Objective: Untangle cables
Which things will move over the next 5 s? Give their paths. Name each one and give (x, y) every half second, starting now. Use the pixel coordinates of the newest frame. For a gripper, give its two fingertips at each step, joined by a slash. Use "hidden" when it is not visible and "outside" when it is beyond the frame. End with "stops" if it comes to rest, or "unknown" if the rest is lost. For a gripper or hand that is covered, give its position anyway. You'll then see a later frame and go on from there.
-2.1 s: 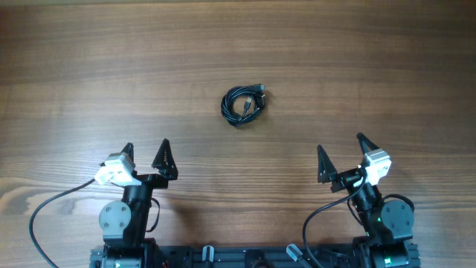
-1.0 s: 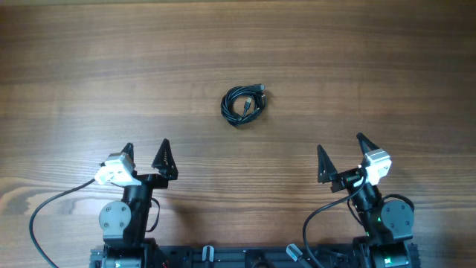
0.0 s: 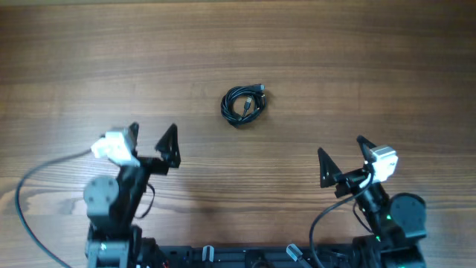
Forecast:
robot's left gripper: (138, 123)/(174, 124) (166, 99)/(195, 98) (174, 100)/(201, 99) (182, 83)/(211, 82) (198, 95)/(225, 92) (194, 97)/(222, 90) (194, 98)/(223, 91) (205, 98)/(226, 92) (216, 101)/(231, 97) (222, 100)/(225, 99) (219, 80)/(220, 80)
robot's right gripper: (321, 149)/(357, 137) (325, 158)/(362, 144) (317, 157)/(347, 153) (320, 146)/(356, 142) (321, 148)/(357, 145) (323, 139)/(360, 136) (317, 129)/(352, 123) (316, 130)/(349, 125) (313, 128)/(343, 125) (312, 124)/(342, 122) (296, 131)/(322, 125)

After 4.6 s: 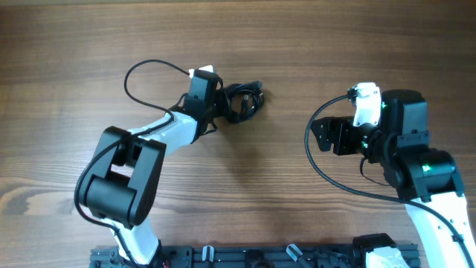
tangled black cables: (242, 101) (241, 95) (239, 89) (240, 88) (242, 92) (239, 89) (232, 79) (224, 69) (240, 75) (240, 85) (233, 94)
robot's left gripper: (223, 98)/(223, 98) (217, 78)/(217, 78) (216, 80)/(217, 80) (214, 78)/(215, 78) (219, 86)/(220, 86) (219, 90)/(219, 89) (211, 86)/(211, 86) (212, 91)/(212, 91) (230, 100)/(230, 99) (227, 106)/(227, 106) (206, 98)/(206, 97)
robot's right gripper: (312, 124)/(341, 122) (290, 133)/(316, 126) (283, 129)/(309, 121) (276, 122)/(300, 116) (274, 115)/(296, 112) (268, 107)/(287, 106) (258, 100)/(275, 102) (239, 106)/(255, 104) (237, 107)/(250, 102) (243, 109)/(245, 108) (258, 118)/(260, 118)

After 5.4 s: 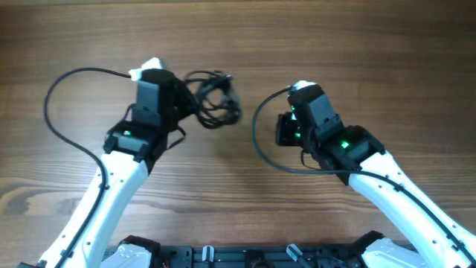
tangled black cables: (214, 100) (220, 106) (224, 106) (229, 107) (239, 120) hidden (239, 122) (239, 122) (239, 122) (239, 122) (238, 116)
robot's left gripper: (185, 91)/(185, 91) (195, 86)/(196, 86) (206, 97)/(207, 97) (224, 94)/(232, 97) (249, 111)/(277, 126) (251, 106)/(283, 117) (210, 106)/(229, 108) (219, 112)/(236, 116) (222, 116)/(238, 120) (229, 121)/(234, 123) (234, 120)/(234, 120)
robot's right gripper: (282, 122)/(283, 122) (271, 118)/(276, 117) (267, 108)/(274, 107) (294, 96)/(302, 97) (310, 90)/(321, 92) (317, 87)/(331, 90) (315, 94)/(330, 96) (312, 95)/(326, 98) (311, 96)/(325, 98) (311, 96)/(325, 98) (307, 96)/(321, 98)

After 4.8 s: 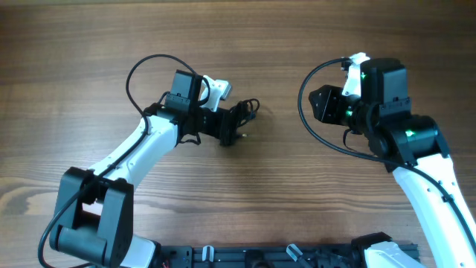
tangled black cables: (238, 121) (239, 109) (241, 108) (241, 109) (238, 108) (233, 105) (229, 103) (228, 106) (227, 110) (227, 111) (233, 115)
robot's left gripper: (233, 122)/(233, 122) (235, 110)/(235, 110) (238, 105)/(238, 104) (239, 106)/(239, 106) (239, 104)/(239, 104) (202, 81)/(203, 81) (191, 76)/(191, 76) (204, 84)/(204, 84) (204, 80)/(204, 80) (210, 76)/(210, 76) (198, 96)/(209, 84)
robot's right gripper: (311, 96)/(325, 98) (279, 99)/(292, 99) (240, 98)/(263, 97) (236, 95)/(251, 96) (254, 102)/(255, 102) (282, 109)/(283, 110) (280, 113)/(283, 114) (248, 92)/(265, 82) (222, 105)/(238, 92) (213, 103)/(227, 92) (226, 93)/(226, 93)

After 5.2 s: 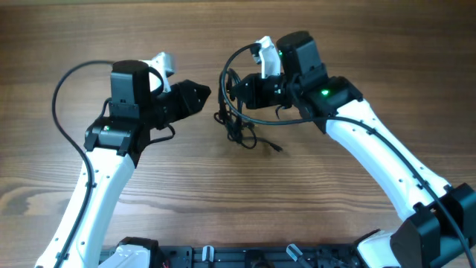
tangled black cables: (237, 118) (239, 119) (242, 120) (246, 119) (250, 119) (241, 111) (229, 102) (235, 111) (246, 126) (253, 135) (253, 135)
robot's left gripper: (197, 95)/(210, 90) (209, 108)/(224, 105) (223, 119)/(231, 109) (233, 127)/(242, 117) (235, 117)/(239, 112) (229, 109)/(229, 109) (179, 86)/(180, 86) (135, 85)/(135, 85) (162, 96)/(165, 94) (203, 99)/(220, 98) (242, 115)/(259, 111)
robot's right gripper: (233, 91)/(234, 91) (233, 94)/(233, 94) (241, 93)/(241, 93) (243, 92)/(243, 92) (243, 94)/(244, 94) (267, 100)/(267, 100) (309, 99)/(309, 99) (322, 100)/(322, 100) (312, 98)/(313, 98) (308, 97)/(308, 97) (308, 97)/(308, 97)

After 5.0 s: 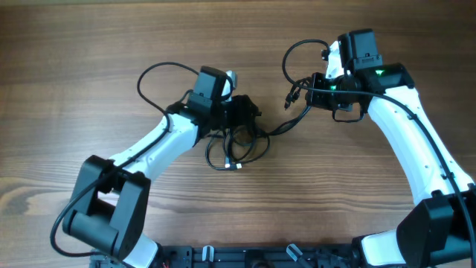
tangled black cables: (253, 135) (251, 123) (246, 98) (243, 96) (244, 116) (245, 136) (243, 137) (243, 133) (246, 131) (249, 129) (259, 135)
robot's left gripper: (242, 115)/(259, 111) (257, 112)/(257, 112) (230, 67)/(230, 67) (206, 72)/(206, 72) (223, 85)/(223, 85) (224, 98)/(224, 98) (211, 95)/(211, 95) (217, 88)/(217, 88) (217, 87)/(217, 87) (216, 89)/(216, 88) (216, 97)/(220, 96)
robot's right gripper: (308, 97)/(308, 97) (308, 96)/(308, 96) (311, 97)/(311, 97) (304, 103)/(304, 103) (294, 97)/(308, 99) (260, 99)/(274, 95) (231, 111)/(242, 106) (221, 107)/(229, 99) (225, 99)/(229, 96) (234, 102)/(236, 101) (259, 114)/(261, 114)

